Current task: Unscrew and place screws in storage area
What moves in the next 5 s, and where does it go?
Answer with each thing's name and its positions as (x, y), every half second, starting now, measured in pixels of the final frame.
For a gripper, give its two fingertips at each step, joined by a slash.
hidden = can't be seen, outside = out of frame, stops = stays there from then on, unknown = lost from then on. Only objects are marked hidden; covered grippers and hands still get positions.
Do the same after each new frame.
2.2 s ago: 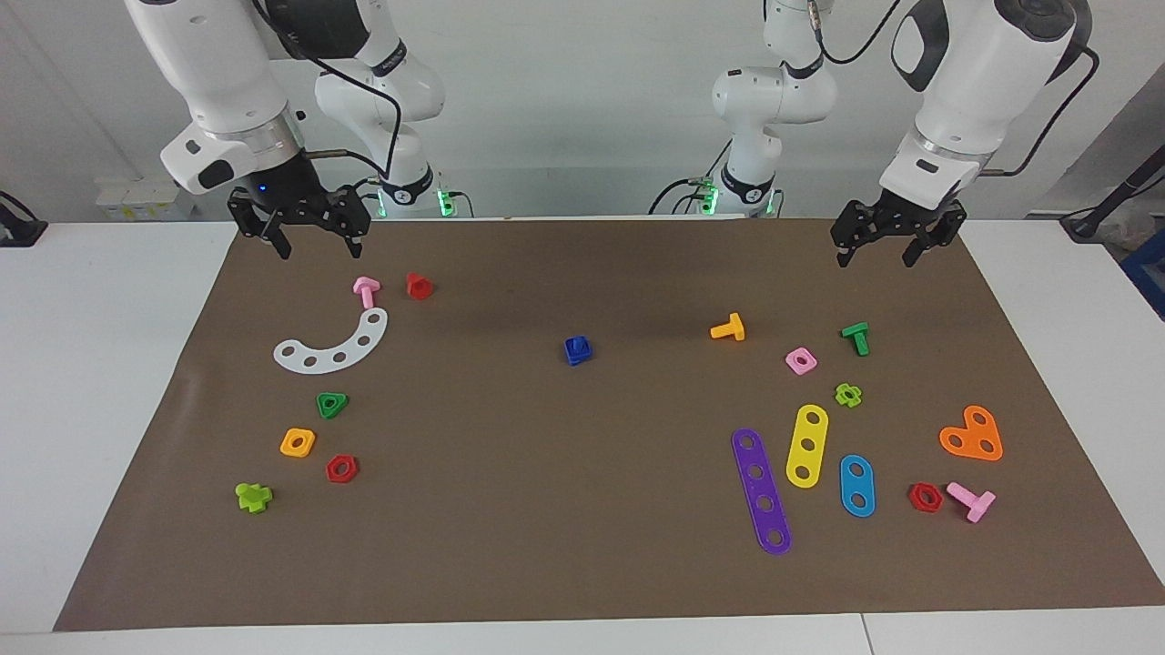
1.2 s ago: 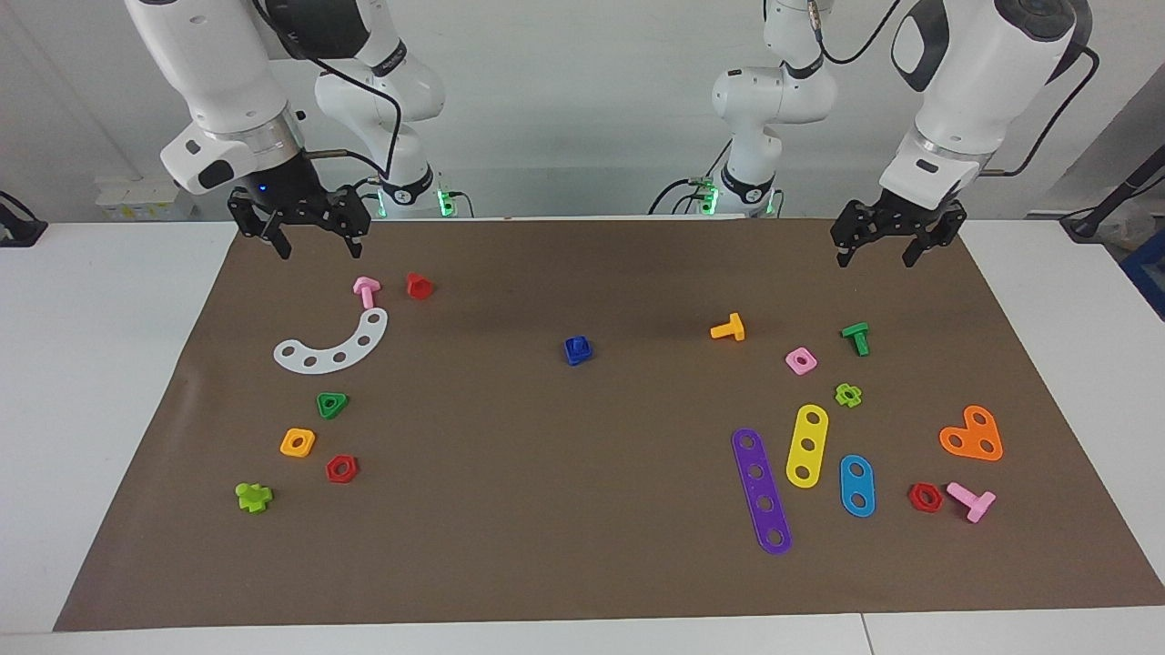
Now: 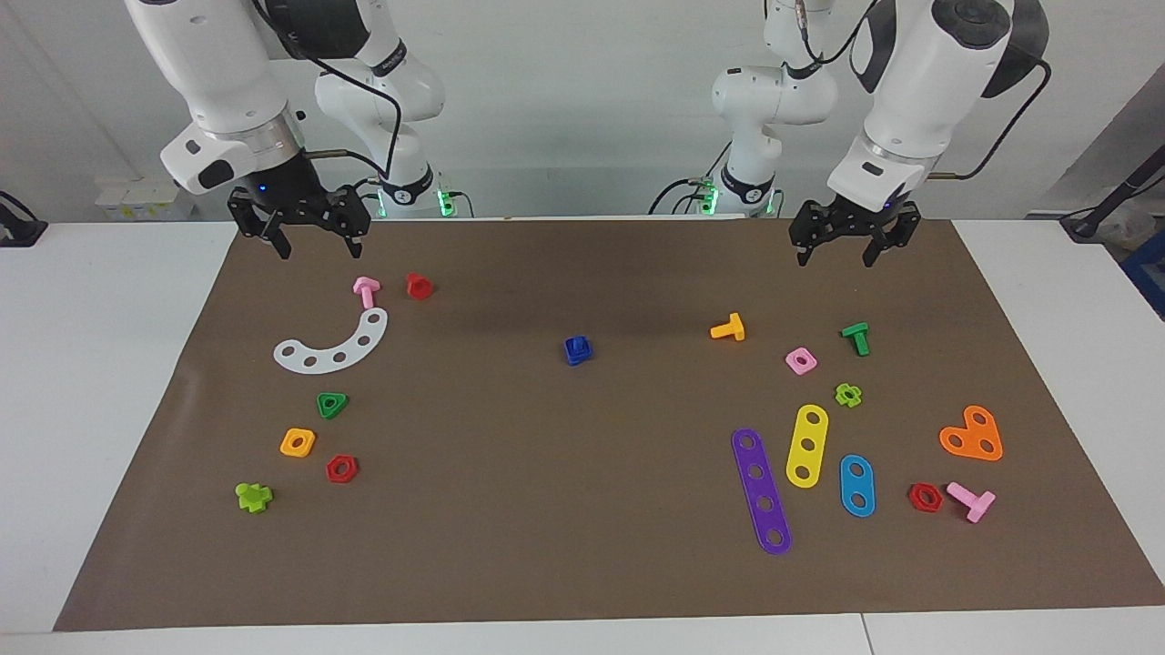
robot's left gripper: (806, 261)/(867, 260) (753, 262)/(812, 259) (694, 275)/(751, 272) (649, 299)/(704, 295) (624, 309)/(678, 306) (604, 320)/(657, 315) (575, 341)/(624, 335) (562, 356)/(606, 350) (562, 358)/(602, 352) stops

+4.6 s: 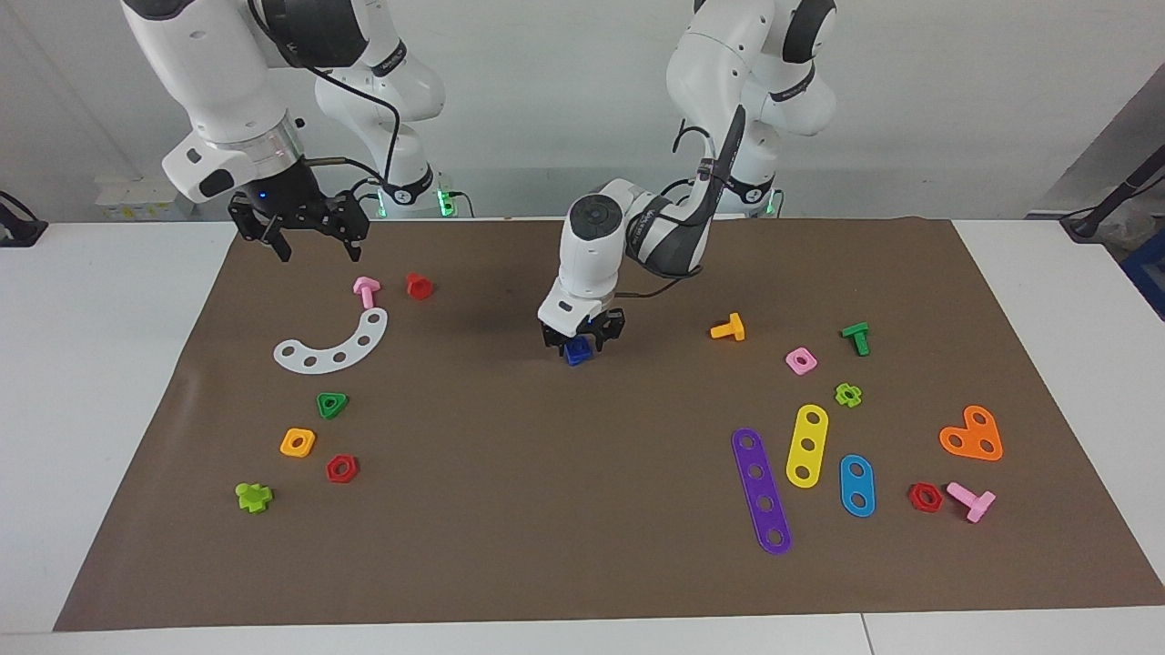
blue square nut: (577, 346) (577, 346) (577, 346) (578, 345) (579, 344) (579, 340) (584, 335) (601, 337) (631, 349) (674, 353) (720, 367)
robot's left gripper: (561, 353)/(596, 348) (562, 355)/(594, 351) (564, 356)/(592, 352) (567, 356)/(589, 353) (568, 355)/(590, 352) (567, 349)/(590, 346) (568, 336)/(592, 332) (585, 343)/(609, 338) (614, 355)/(639, 351) (661, 356)/(685, 353) (715, 364)/(739, 362)
robot's right gripper: (289, 256)/(354, 256) (289, 256)/(354, 256) (289, 256)/(354, 256) (289, 256)/(354, 256) (290, 256)/(355, 255) (292, 256)/(357, 255) (300, 258)/(365, 256) (370, 278)/(432, 271) (453, 293)/(510, 286) (531, 328)/(581, 321) (561, 341)/(604, 334)

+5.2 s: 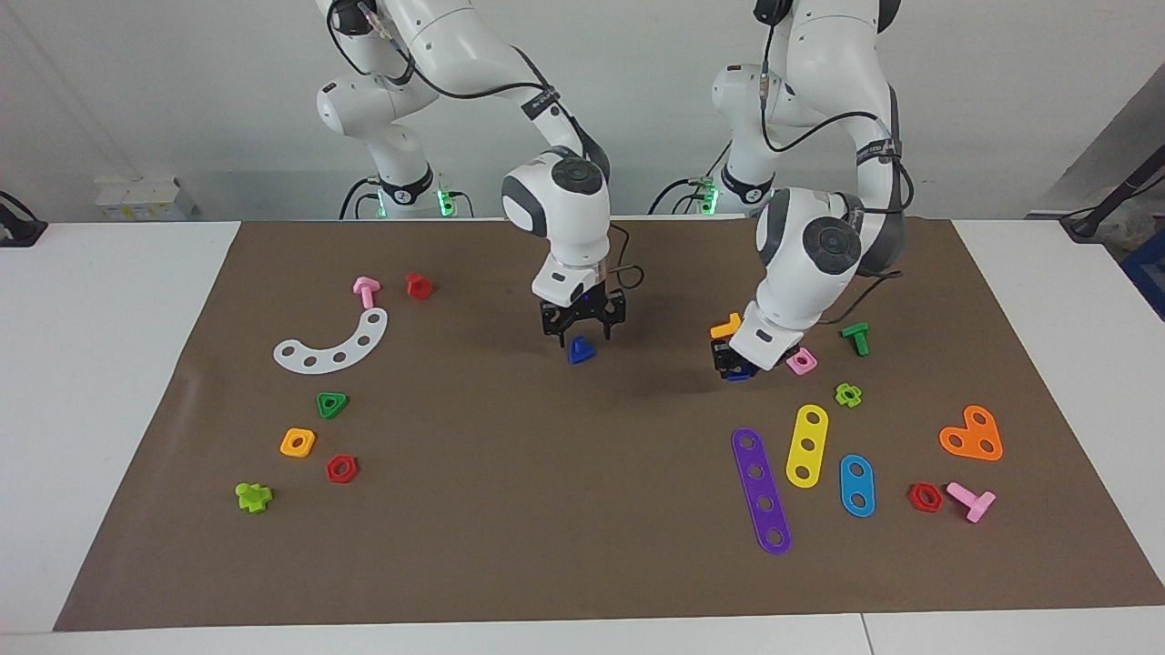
blue square nut: (737, 373) (759, 382) (752, 384) stops
blue triangular-head screw: (579, 351) (579, 351) (579, 351) (563, 356) (518, 367) (464, 378) (409, 389) (385, 392) stops
robot's left gripper: (726, 375)/(750, 373) (749, 385)/(772, 383) (742, 386)/(765, 385) (739, 386)/(766, 385) (731, 382)/(777, 380) (750, 354)/(798, 351) (787, 338)/(832, 335) (813, 323)/(860, 320) (827, 296)/(875, 293) (843, 267)/(893, 263) (860, 244)/(915, 240)
robot's right gripper: (563, 345)/(605, 338) (563, 347)/(597, 342) (567, 346)/(588, 343) (569, 347)/(579, 346) (485, 361)/(496, 361) (404, 377)/(415, 378) (374, 385)/(384, 386) (358, 384)/(392, 387) (329, 356)/(384, 359) (303, 289)/(367, 292) (290, 261)/(357, 265)

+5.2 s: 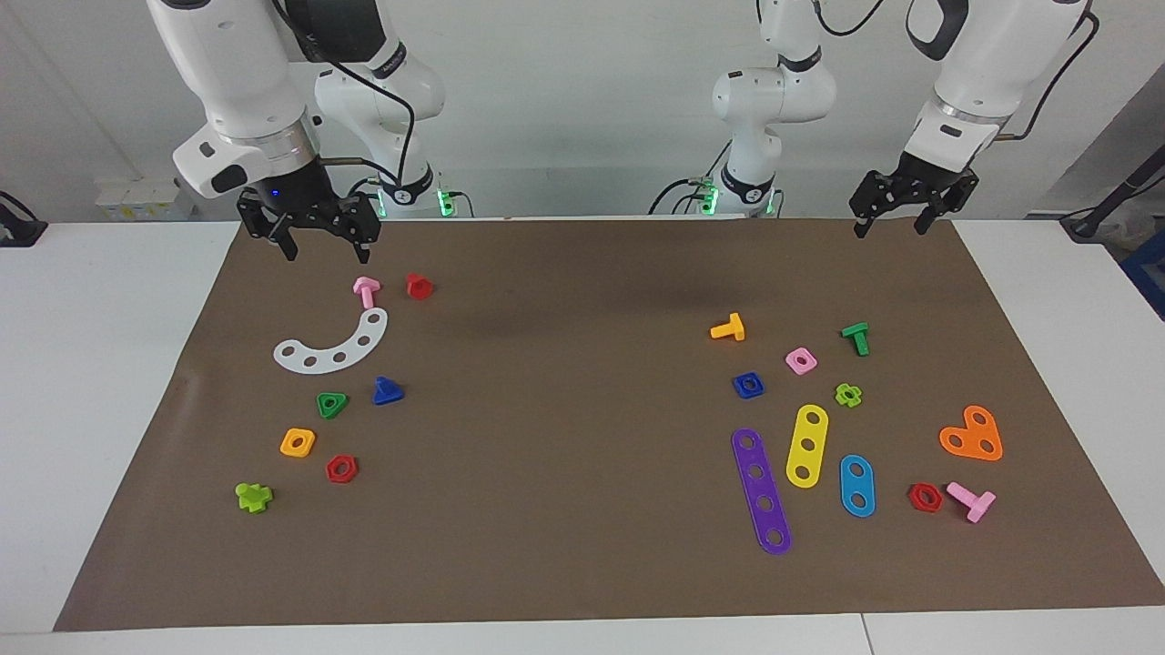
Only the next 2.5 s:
robot's left gripper: (864, 232)/(921, 228) (870, 212)/(930, 209) (870, 204)/(931, 201) (870, 204)/(931, 201) (872, 204)/(934, 202) (882, 221)/(946, 218)

